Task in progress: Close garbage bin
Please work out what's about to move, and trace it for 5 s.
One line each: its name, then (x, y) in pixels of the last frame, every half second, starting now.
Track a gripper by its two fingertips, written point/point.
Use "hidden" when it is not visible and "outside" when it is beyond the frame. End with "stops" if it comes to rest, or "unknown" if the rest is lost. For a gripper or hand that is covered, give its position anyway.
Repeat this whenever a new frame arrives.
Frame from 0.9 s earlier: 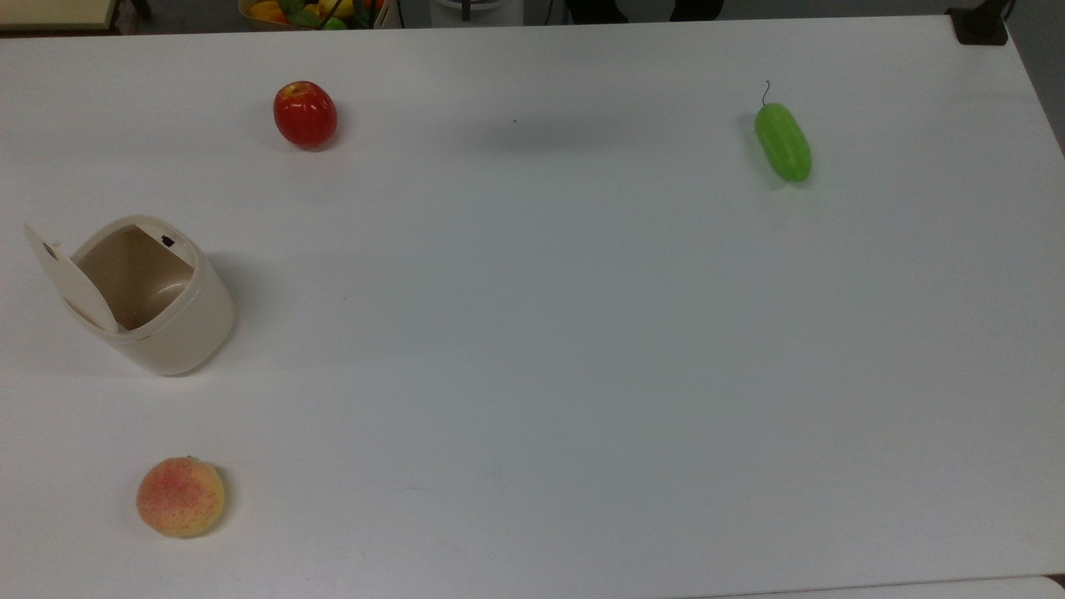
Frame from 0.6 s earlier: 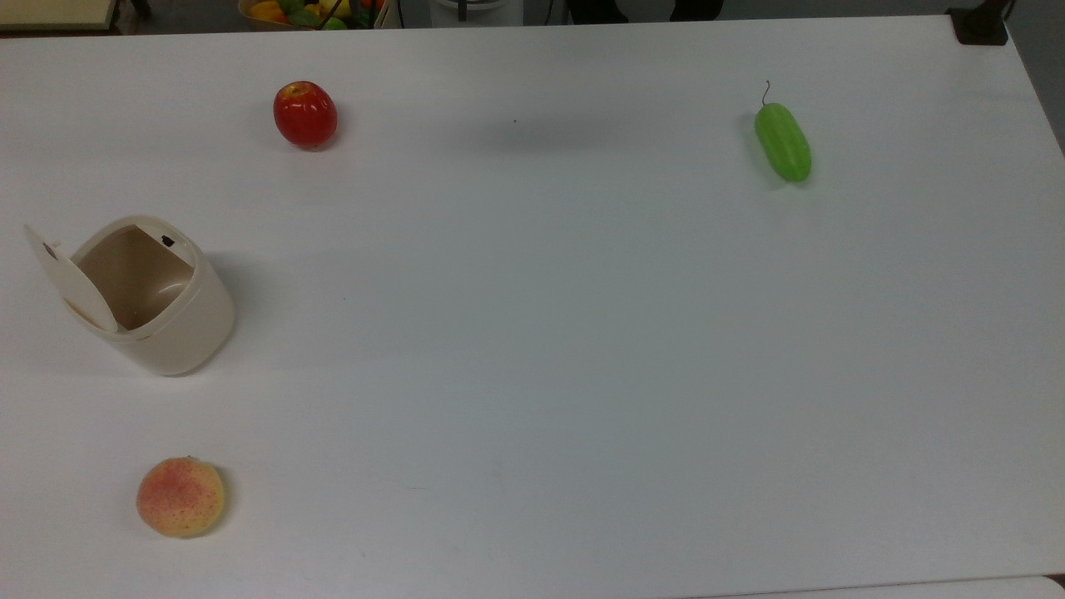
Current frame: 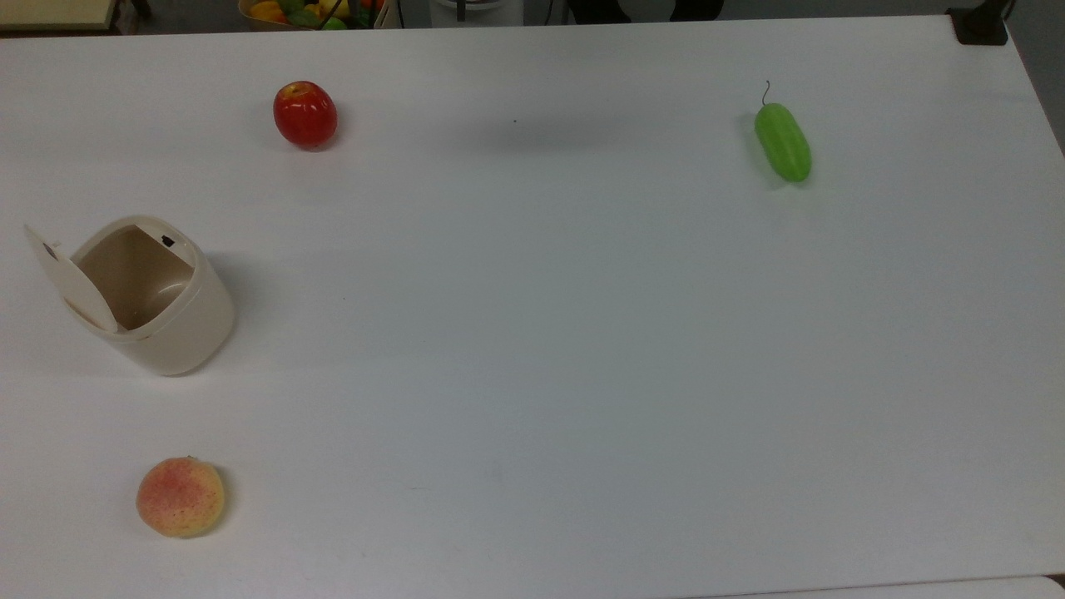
beige garbage bin lid: (73, 280) (73, 280) (73, 280) (73, 280) (73, 280) (73, 280) (73, 280) (78, 281) (97, 277) (114, 274) (125, 274)
gripper: (358, 9)/(455, 14) (379, 19)/(435, 22) (408, 27)/(409, 27) (295, 91)/(296, 91) (123, 144)/(124, 145) (8, 185)/(8, 185) outside (18, 252)/(19, 252) (78, 250)/(79, 251) (130, 243)/(131, 243) (150, 242)/(150, 243)

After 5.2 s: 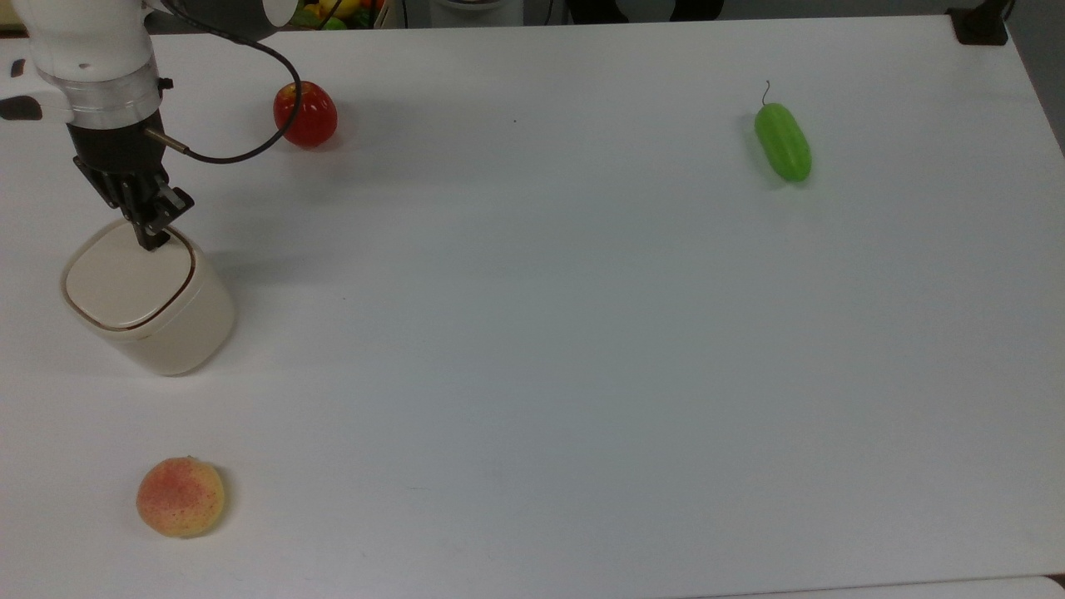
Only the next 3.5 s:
gripper: (152, 243)/(153, 243) (155, 244)/(156, 245) (155, 244)/(156, 245) (147, 238)/(147, 238) (286, 177)/(287, 178) (426, 67)/(427, 67) (435, 15)/(447, 15) (386, 7)/(470, 8)

